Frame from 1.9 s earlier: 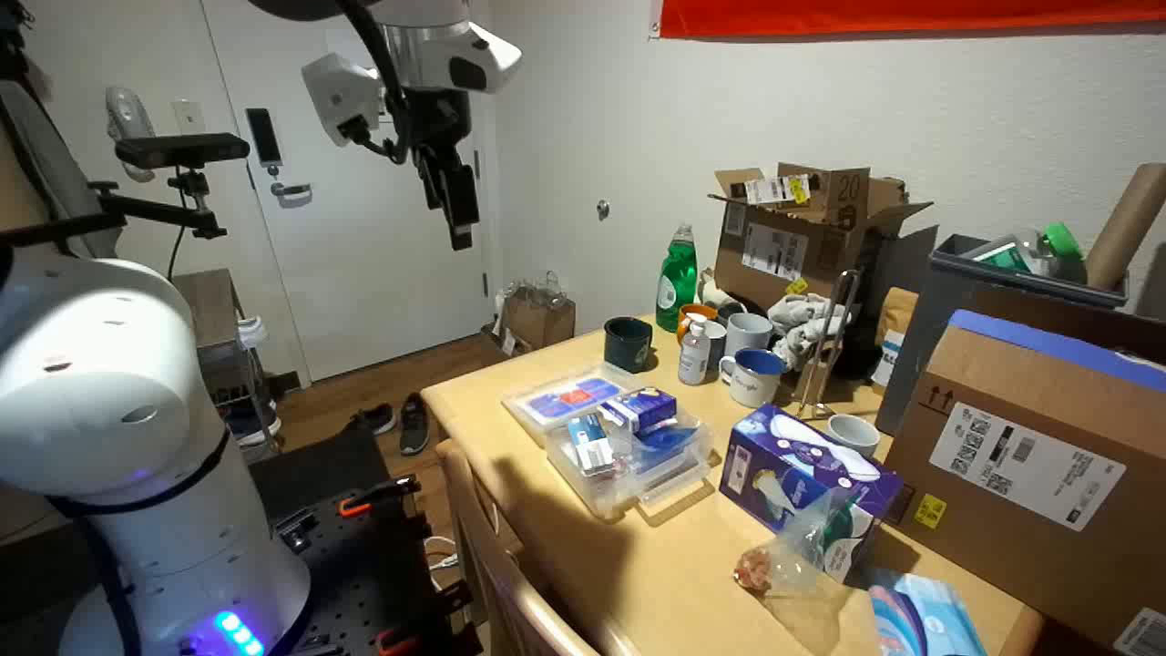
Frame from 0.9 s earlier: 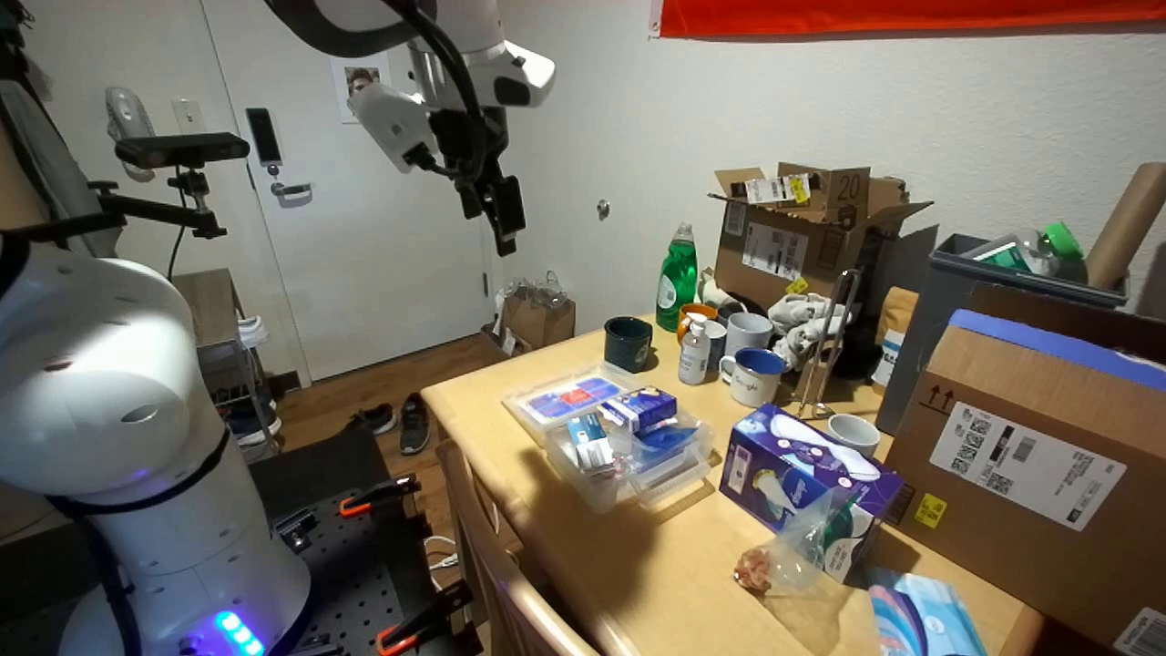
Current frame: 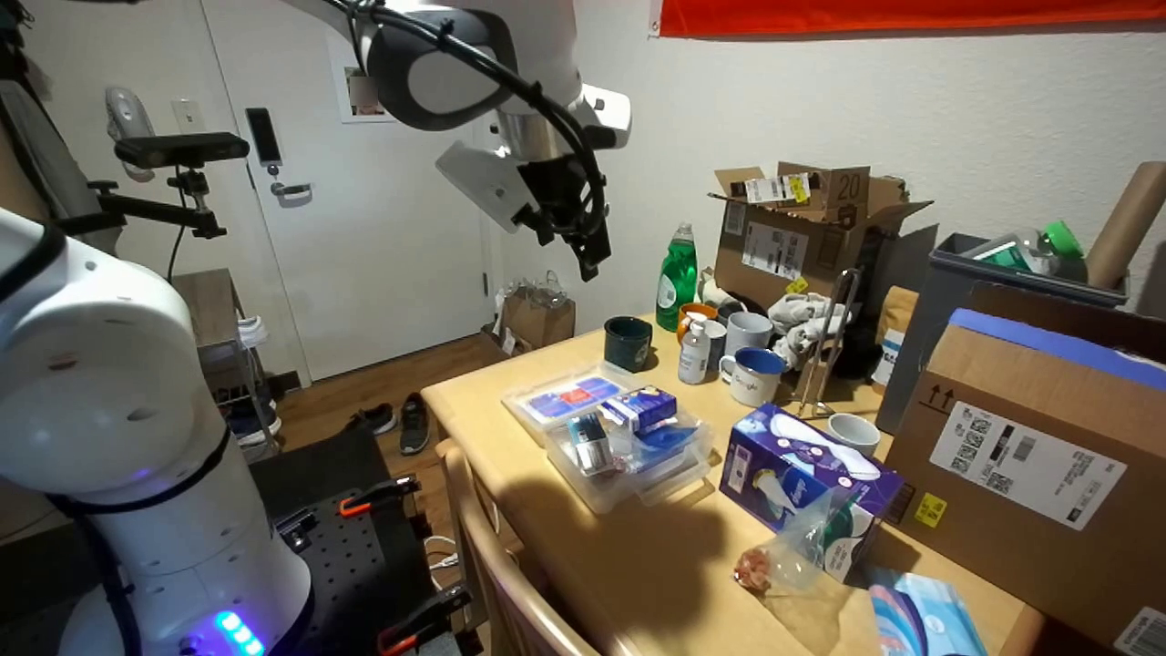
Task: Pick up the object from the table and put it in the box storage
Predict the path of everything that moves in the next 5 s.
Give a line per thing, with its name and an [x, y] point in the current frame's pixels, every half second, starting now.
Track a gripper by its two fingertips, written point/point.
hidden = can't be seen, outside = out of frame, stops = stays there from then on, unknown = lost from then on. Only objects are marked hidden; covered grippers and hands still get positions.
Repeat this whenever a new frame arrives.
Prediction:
gripper: [590, 276]/[549, 244] [632, 272]/[590, 243] [684, 271]/[636, 248] [725, 290]/[672, 270] [748, 340]/[696, 311] [751, 344]/[699, 315] [778, 351]/[722, 323] [827, 359]/[764, 333] [874, 396]/[802, 366] [921, 450]/[838, 414] [927, 522]/[840, 476]

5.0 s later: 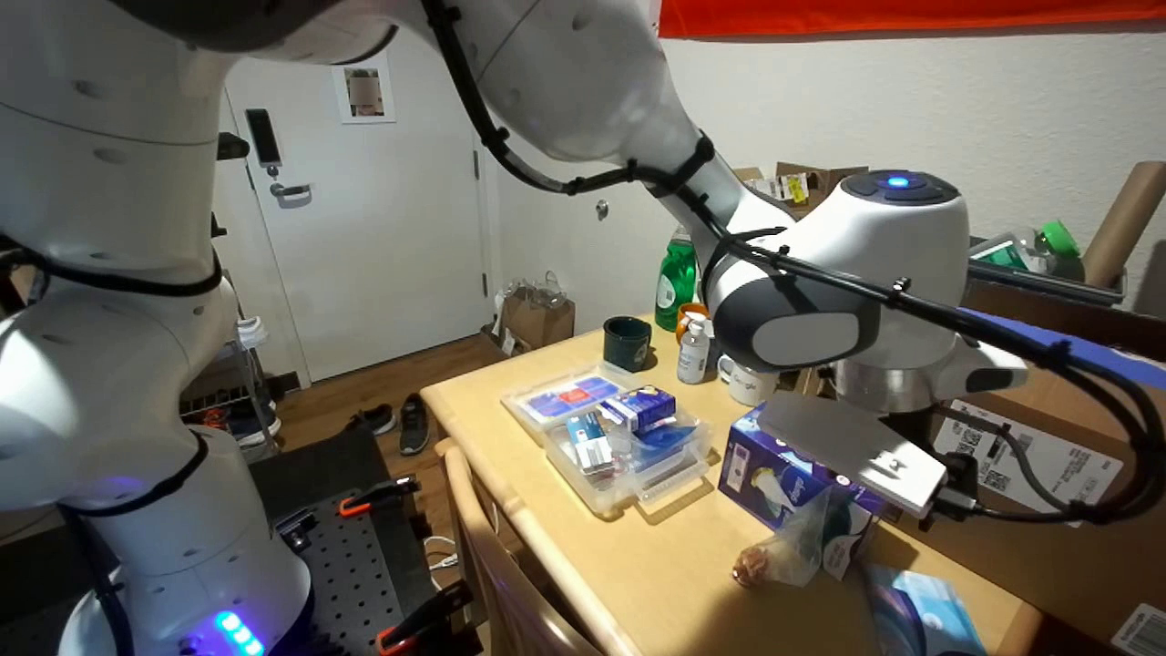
light blue plastic packet: [925, 623] [925, 623] [925, 623] [925, 623] [925, 623] [925, 623] [925, 623] [926, 624] [932, 628] [940, 632] [979, 628]
gripper: [927, 522]/[840, 476] [926, 525]/[840, 480] [949, 541]/[854, 507] [948, 554]/[856, 529] [952, 587]/[861, 562] [940, 614]/[852, 586] [932, 634]/[849, 605] [924, 639]/[864, 618] [916, 638]/[869, 622] [899, 631]/[898, 630] [935, 622]/[934, 621]

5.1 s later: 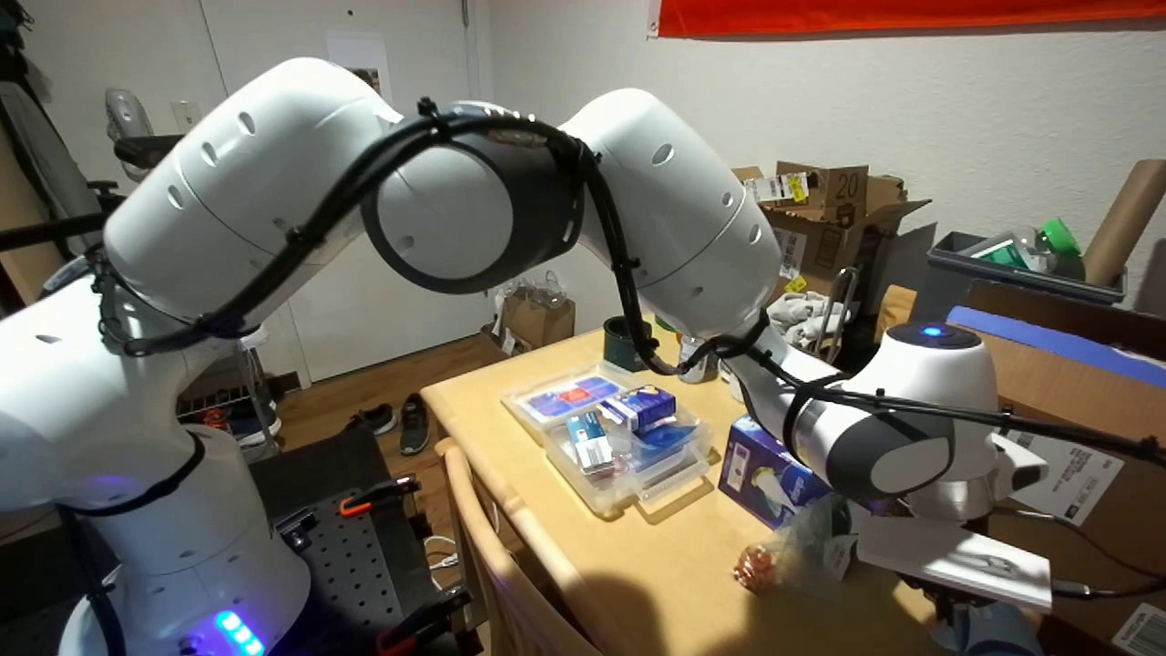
light blue plastic packet: [986, 627] [1047, 598] [1027, 549] [975, 495] [932, 468] [915, 468] [889, 468] [818, 453] [746, 424] [700, 409] [654, 394]
gripper: [946, 618]/[944, 618] [1003, 579]/[1001, 579] [988, 535]/[987, 535] [924, 482]/[923, 482] [881, 446]/[880, 446] [879, 452]/[877, 452] [853, 463]/[851, 463] [782, 449]/[781, 449] [716, 419]/[714, 419] [712, 418]/[711, 418] [643, 402]/[642, 402]

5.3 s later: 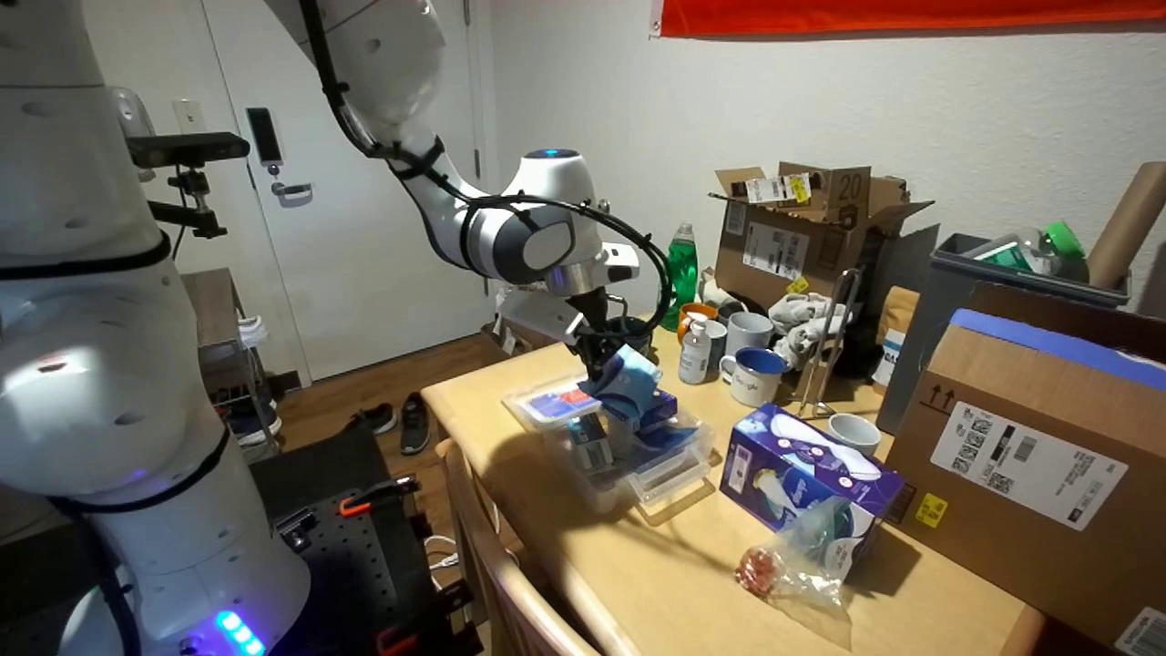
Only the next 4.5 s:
light blue plastic packet: [623, 384] [628, 389] [636, 401] [647, 419] [654, 426] stops
gripper: [598, 378]/[598, 377] [592, 372]/[592, 371] [613, 391]/[613, 391] [623, 410]/[623, 409] [631, 415]/[630, 414] [636, 405]/[615, 393] [619, 377]/[579, 364] [591, 366]/[549, 358] [564, 369]/[525, 360] [534, 374]/[501, 361]

